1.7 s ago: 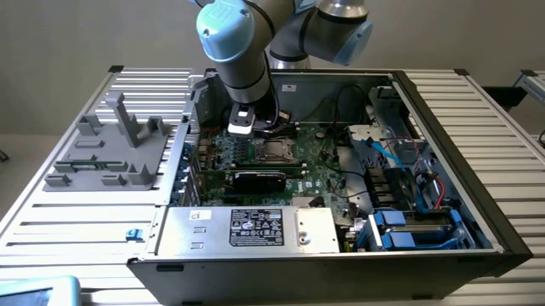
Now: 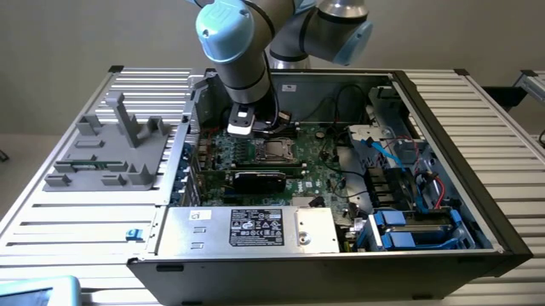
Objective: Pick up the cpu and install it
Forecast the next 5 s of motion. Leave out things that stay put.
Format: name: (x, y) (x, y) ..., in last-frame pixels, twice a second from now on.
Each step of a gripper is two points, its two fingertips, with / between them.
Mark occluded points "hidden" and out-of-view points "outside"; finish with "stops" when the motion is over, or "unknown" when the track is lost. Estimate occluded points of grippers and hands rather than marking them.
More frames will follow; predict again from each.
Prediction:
gripper: (268, 136)/(269, 136) (268, 136)/(269, 136) (270, 136)/(270, 136) (271, 136)/(271, 136) (271, 136)/(272, 136) (273, 136)/(273, 136) (274, 136)/(275, 136) (276, 136)/(276, 136) stops

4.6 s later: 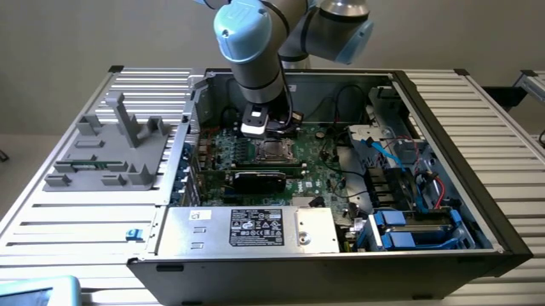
gripper: (279, 136)/(279, 136) (279, 136)/(280, 136) (280, 136)/(280, 136) (280, 136)/(280, 136) (280, 136)/(281, 136) (280, 136)/(281, 136) (280, 136)/(281, 136) (280, 135)/(281, 135) (280, 131)/(281, 131) (280, 124)/(281, 124) (279, 121)/(280, 121)

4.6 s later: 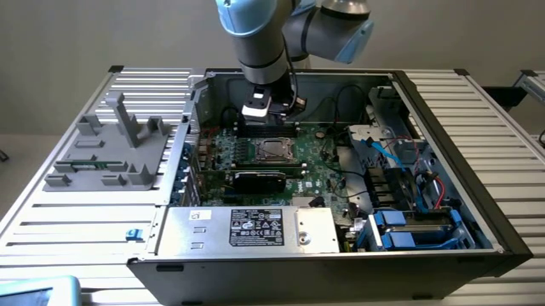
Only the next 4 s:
gripper: (280, 123)/(281, 123) (279, 121)/(279, 121) (275, 123)/(275, 123) (273, 127)/(273, 127) (272, 131)/(272, 131) (271, 133)/(271, 133) (270, 131)/(270, 131) stops

